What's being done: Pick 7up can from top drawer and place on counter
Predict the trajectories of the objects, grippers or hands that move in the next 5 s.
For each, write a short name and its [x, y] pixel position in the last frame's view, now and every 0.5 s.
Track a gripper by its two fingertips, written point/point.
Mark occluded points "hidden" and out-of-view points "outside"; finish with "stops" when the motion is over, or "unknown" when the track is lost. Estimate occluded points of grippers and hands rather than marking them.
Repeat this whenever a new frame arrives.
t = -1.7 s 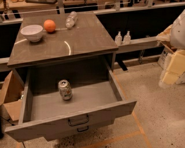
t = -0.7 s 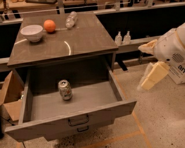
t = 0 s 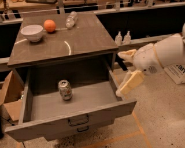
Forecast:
robot gripper with yellow fingers: [118, 94]/[119, 54] [104, 97]/[107, 58] [93, 97]/[98, 61] [83, 97]/[88, 63] [76, 99]/[82, 67] [72, 101]/[78, 70] [70, 103]/[74, 73] [67, 104]/[70, 75] [64, 104]/[66, 78] [62, 102]/[63, 81] [59, 99]/[60, 84]

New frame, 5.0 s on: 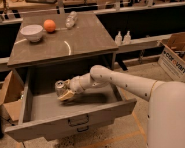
silver 7up can: [62, 91] [66, 86] [71, 82] [75, 72] [79, 61] [75, 53] [71, 44] [65, 38] [60, 37] [59, 38] [59, 39]
robot gripper with yellow fingers: [59, 99]/[60, 84] [62, 94]/[64, 80] [66, 88]/[69, 76] [70, 79]/[73, 66] [73, 69]/[77, 55] [70, 60]/[73, 46] [66, 51]/[69, 37] [60, 44]/[63, 31] [55, 43]/[58, 31] [54, 44]/[57, 32] [58, 47]/[64, 33]

